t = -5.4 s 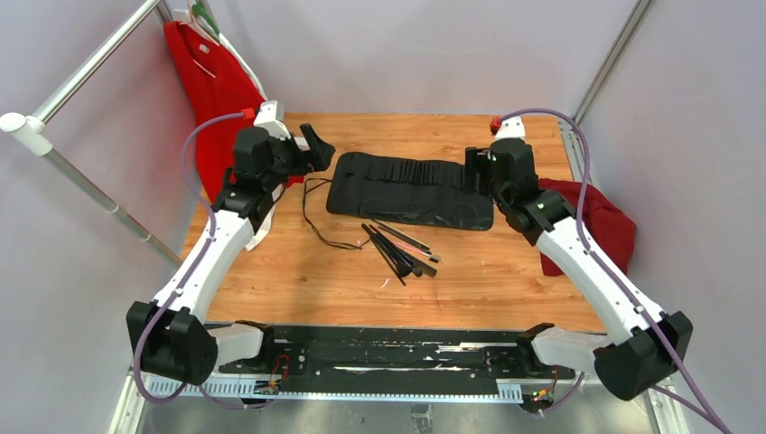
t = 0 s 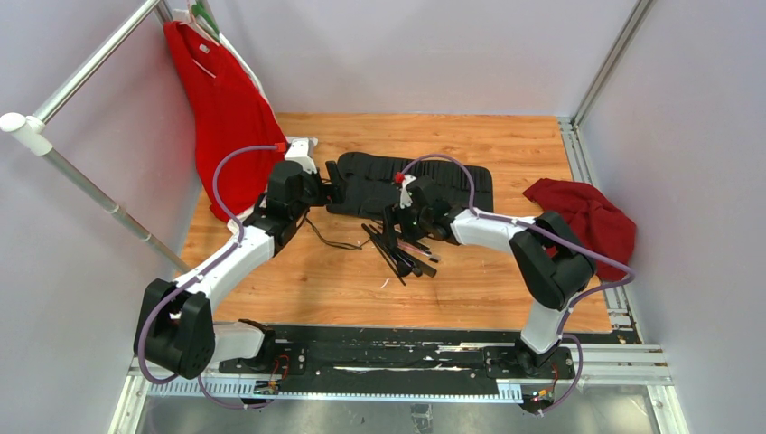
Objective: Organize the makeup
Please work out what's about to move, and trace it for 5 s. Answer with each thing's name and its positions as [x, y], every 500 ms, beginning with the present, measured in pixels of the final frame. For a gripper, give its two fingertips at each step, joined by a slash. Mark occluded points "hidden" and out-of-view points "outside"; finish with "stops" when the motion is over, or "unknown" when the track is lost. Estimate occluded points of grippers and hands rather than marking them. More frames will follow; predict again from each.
thin black liner brush: [385, 257] [384, 258] [382, 259] [380, 260] [379, 261] [377, 262] [375, 263] [374, 264] stops
black comb brush: [412, 258] [411, 259] [410, 261] [410, 262] [409, 264] [408, 266] [408, 267] [407, 269] stops
robot's right gripper: [382, 240]/[404, 233] [386, 238]/[408, 231] [386, 240]/[407, 235] [389, 247]/[410, 243] [388, 254]/[409, 250] [383, 266]/[403, 260] [391, 262]/[415, 255] [389, 250]/[414, 236] [383, 263]/[406, 245] [387, 260]/[410, 241] [393, 255]/[417, 238]

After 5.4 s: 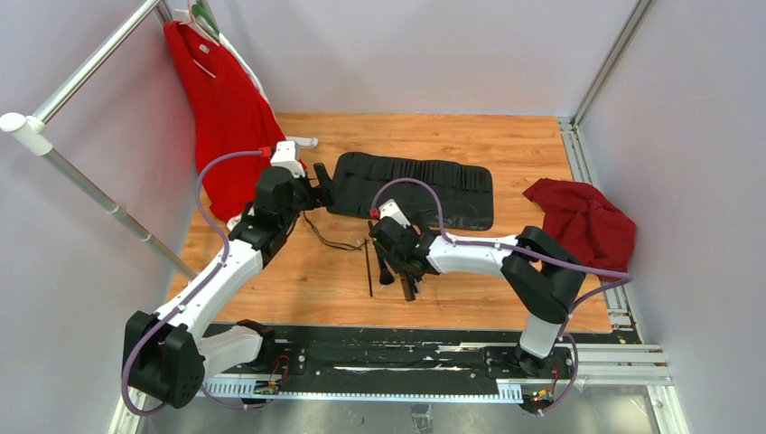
robot's right gripper: [401, 256]/[425, 239] [410, 255]/[435, 240] [412, 253]/[439, 237] [415, 252]/[442, 237] [420, 248]/[446, 233] [417, 249]/[444, 235] [420, 250]/[447, 236] [425, 246]/[452, 234] [428, 242]/[456, 231] [433, 243]/[460, 232] [434, 242]/[462, 232]

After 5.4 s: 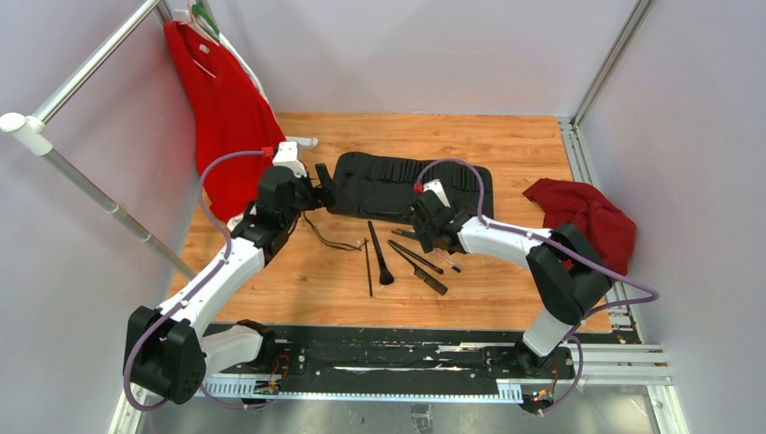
robot's left gripper: [303, 186]/[336, 183] [304, 185]/[336, 183] [304, 185]/[336, 183] [304, 186]/[336, 183] [304, 185]/[337, 183] [305, 186]/[337, 183] [306, 186]/[338, 184] [311, 193]/[343, 190] [324, 175]/[354, 172] [338, 164]/[367, 161] [342, 163]/[370, 160]
robot's right gripper: [433, 240]/[461, 229] [432, 233]/[461, 223] [440, 230]/[468, 222] [448, 231]/[477, 223] [451, 239]/[480, 231] [446, 245]/[475, 237] [442, 223]/[472, 214] [443, 228]/[471, 219] [446, 226]/[474, 218] [441, 217]/[470, 211] [444, 213]/[473, 207]

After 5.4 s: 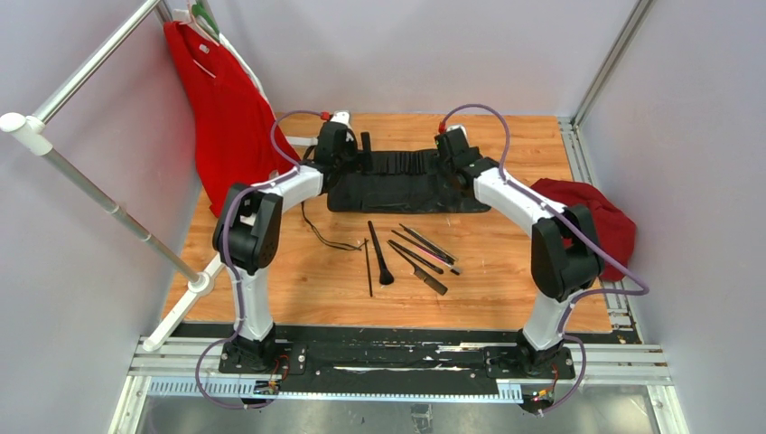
black roll-up brush case: [408, 181] [408, 184] [408, 186] [409, 188] [409, 191] [409, 193] [409, 196] stops
large black powder brush: [381, 254] [381, 256] [382, 259] [383, 261] [384, 264] [384, 266] [385, 268] stops
robot's left gripper: [344, 161]/[373, 159] [348, 159]/[376, 158] [347, 164]/[375, 163] [346, 174]/[373, 172] [346, 180]/[374, 179] [344, 188]/[372, 187] [344, 192]/[372, 191] [341, 200]/[369, 199] [337, 201]/[366, 200] [326, 204]/[355, 201] [321, 212]/[351, 210]
robot's right gripper: [438, 187]/[468, 182] [434, 169]/[462, 167] [428, 182]/[455, 178] [428, 188]/[454, 185] [431, 193]/[457, 191] [432, 204]/[459, 202] [434, 210]/[461, 208] [435, 211]/[462, 209] [432, 206]/[458, 203] [424, 198]/[450, 195] [422, 197]/[448, 194]

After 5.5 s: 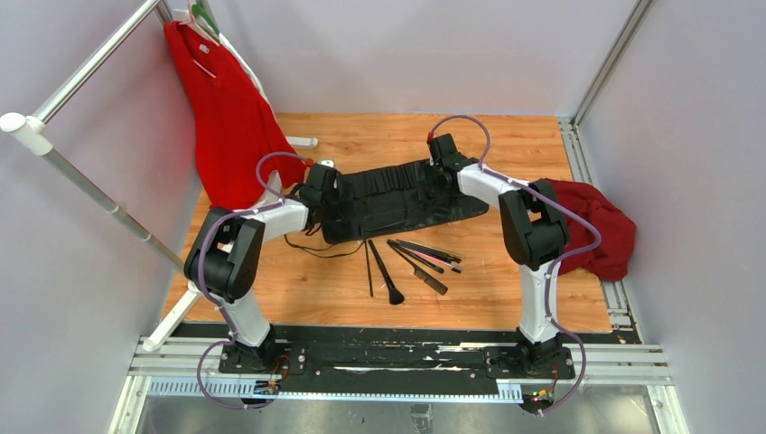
robot's left gripper: [320, 215]/[350, 212] [328, 217]/[357, 216] [326, 216]/[356, 215] [325, 214]/[355, 213] [320, 203]/[351, 201] [311, 188]/[344, 186] [307, 190]/[340, 188] [306, 190]/[340, 188] [303, 190]/[337, 187] stops
robot's right gripper: [422, 197]/[448, 193] [423, 197]/[449, 193] [424, 197]/[450, 193] [437, 193]/[463, 191] [440, 181]/[468, 177] [425, 213]/[454, 202] [422, 242]/[450, 230] [406, 254]/[431, 239] [389, 266]/[406, 253] [379, 273]/[396, 260] [380, 274]/[395, 262]

